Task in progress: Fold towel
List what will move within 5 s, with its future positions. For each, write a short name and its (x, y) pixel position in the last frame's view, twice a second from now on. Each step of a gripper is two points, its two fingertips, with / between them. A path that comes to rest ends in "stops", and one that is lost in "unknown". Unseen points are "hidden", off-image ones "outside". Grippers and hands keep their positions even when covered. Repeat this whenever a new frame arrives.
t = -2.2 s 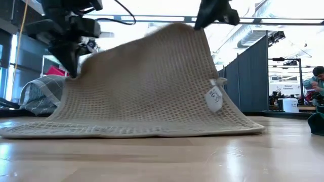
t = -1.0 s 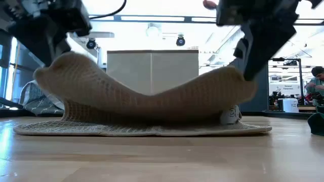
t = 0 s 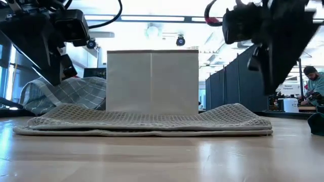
beige waffle-weave towel: (144, 122) (144, 122) (144, 122) (167, 117) (183, 112) (165, 111) (154, 114) (156, 116) (157, 117) (171, 121) (171, 120)
left gripper: (55, 86)/(63, 82) (10, 106)/(29, 110) (13, 116)/(34, 117) (49, 118)/(61, 117) (82, 118)/(86, 116) (96, 115)/(100, 114) (97, 115)/(101, 114) (86, 112)/(89, 110) (116, 90)/(118, 87) (119, 106)/(123, 103) (97, 80)/(100, 77)
right gripper: (264, 93)/(269, 96) (231, 92)/(245, 98) (233, 123)/(252, 121) (225, 101)/(236, 100) (207, 82)/(212, 81) (153, 75)/(163, 76) (130, 77)/(136, 85) (137, 63)/(149, 80) (173, 89)/(179, 97) (202, 117)/(208, 119) (200, 76)/(207, 78)

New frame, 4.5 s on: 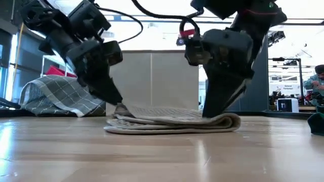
beige waffle-weave towel: (171, 121) (171, 120) (171, 120) (173, 120) (223, 112) (284, 102) (321, 96) hidden hidden hidden hidden
left gripper: (119, 106)/(123, 103) (97, 80)/(100, 77) (92, 78)/(94, 76) (90, 81)/(93, 78) (96, 78)/(98, 75) (104, 73)/(106, 70) (109, 70)/(111, 67) (109, 71)/(112, 68) (110, 71)/(112, 68) (110, 71)/(112, 68) (103, 61)/(85, 59)
right gripper: (202, 117)/(208, 119) (200, 76)/(207, 78) (192, 97)/(207, 100) (191, 115)/(198, 115) outside outside outside outside outside outside outside

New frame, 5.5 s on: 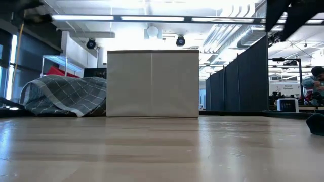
white towel with red checks: hidden hidden hidden (22, 104) (107, 85) (212, 82) (197, 84) (182, 86) (183, 84) (181, 83) (176, 84)
right gripper: (267, 32)/(281, 41) (265, 34)/(275, 42) (264, 33)/(271, 42) (261, 32)/(269, 39) (255, 32)/(265, 37) (255, 32)/(265, 37) outside outside outside (171, 23)/(181, 25) (177, 46)/(185, 46)

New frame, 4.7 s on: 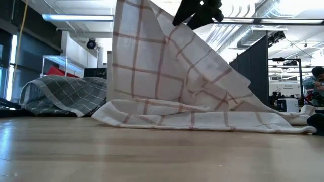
white towel with red checks: (178, 83) (175, 85) (182, 75) (179, 72) (180, 71) (134, 62) (168, 68) (188, 82) (204, 97) (220, 112) (220, 113)
left gripper: outside outside outside outside outside outside outside outside outside (90, 63)/(100, 70) (74, 82)/(90, 85)
right gripper: (174, 26)/(186, 30) (179, 60)/(184, 57) (194, 17)/(197, 15) outside outside outside outside outside outside outside outside

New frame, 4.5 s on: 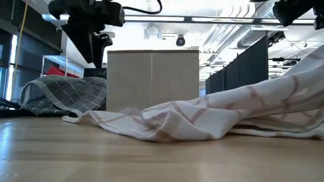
white towel with red checks: (220, 112) (220, 113) (220, 115) (220, 115) (216, 113) (205, 112) (200, 111) (198, 111) stops
left gripper: (90, 63)/(100, 70) (74, 82)/(90, 85) (58, 100)/(80, 100) (55, 119)/(77, 116) (63, 112)/(70, 110) (64, 81)/(67, 79) (57, 71)/(60, 70) (52, 69)/(56, 68) (56, 71)/(60, 69) stops
right gripper: outside outside outside outside (308, 40)/(312, 39) (234, 36)/(241, 33) (174, 62)/(181, 61) (149, 96)/(154, 101) (144, 67)/(144, 85) (134, 106)/(139, 107) (123, 106)/(128, 109)

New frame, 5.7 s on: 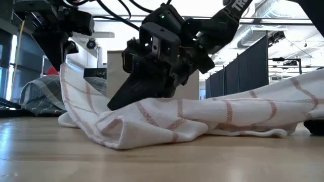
white towel with red checks: (195, 112) (199, 100) (202, 88) (198, 76) (163, 66) (129, 56) (129, 53) (149, 59) (144, 62) (162, 65) (162, 61)
left gripper: (58, 71)/(62, 70) (63, 58)/(66, 56) (67, 44)/(70, 42) (71, 33)/(74, 31) outside outside outside outside outside outside outside

